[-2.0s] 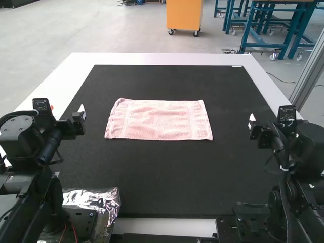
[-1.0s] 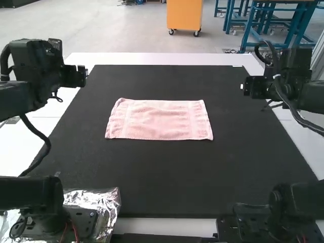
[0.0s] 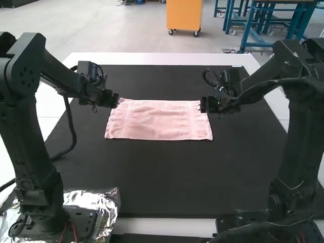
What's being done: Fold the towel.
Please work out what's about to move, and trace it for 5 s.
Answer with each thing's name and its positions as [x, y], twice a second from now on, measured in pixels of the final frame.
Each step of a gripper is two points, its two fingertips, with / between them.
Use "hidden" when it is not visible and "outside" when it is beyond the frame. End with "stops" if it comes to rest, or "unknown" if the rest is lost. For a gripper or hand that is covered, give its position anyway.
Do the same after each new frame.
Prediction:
pink towel: [159, 119] [159, 119] [159, 119] [159, 119] [159, 119] [157, 119] [156, 119] [156, 122] [156, 125] stops
robot's left gripper: [100, 100]/[119, 101] [104, 101]/[122, 103] [100, 105]/[118, 106] [107, 109]/[118, 109] [115, 109]/[115, 109] [109, 98]/[109, 98] [105, 104]/[105, 104] [103, 123]/[105, 123] [88, 118]/[109, 117] [87, 111]/[107, 109] [87, 112]/[107, 109]
robot's right gripper: [199, 107]/[216, 105] [195, 108]/[212, 106] [194, 108]/[210, 105] [199, 107]/[208, 106] [203, 103]/[203, 103] [206, 98]/[206, 98] [209, 107]/[209, 107] [208, 122]/[211, 122] [202, 119]/[219, 118] [199, 126]/[215, 124] [200, 127]/[200, 126]

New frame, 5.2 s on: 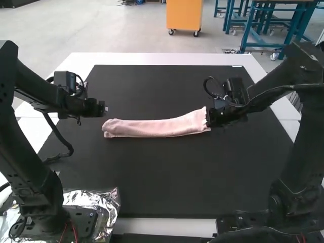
pink towel: [157, 126] [150, 124] [141, 126] [134, 126] stops
robot's left gripper: [86, 111]/[107, 109] [81, 105]/[103, 103] [67, 104]/[90, 101] [66, 108]/[88, 105] [66, 108]/[89, 105] [66, 107]/[88, 104] [66, 106]/[88, 103] [66, 105]/[88, 102] [66, 105]/[88, 102] [72, 75]/[95, 73] [78, 33]/[104, 33]
robot's right gripper: [203, 121]/[203, 121] [178, 112]/[178, 112] [146, 118]/[146, 118] [125, 119]/[125, 119] [106, 112]/[120, 106] [134, 100]/[134, 100] [124, 115]/[124, 115] [121, 122]/[121, 122] [119, 123]/[119, 123] [130, 53]/[146, 52] outside

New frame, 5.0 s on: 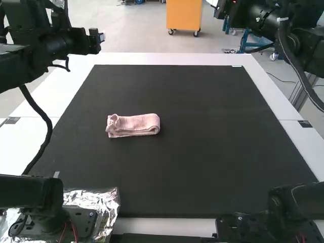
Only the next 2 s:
robot's left gripper: [78, 33]/[104, 33] [51, 19]/[83, 19] [18, 34]/[58, 38] [57, 78]/[90, 85] [71, 110]/[97, 109]
robot's right gripper: outside outside [311, 24]/outside [250, 89]/[283, 81] [247, 118]/[276, 113]

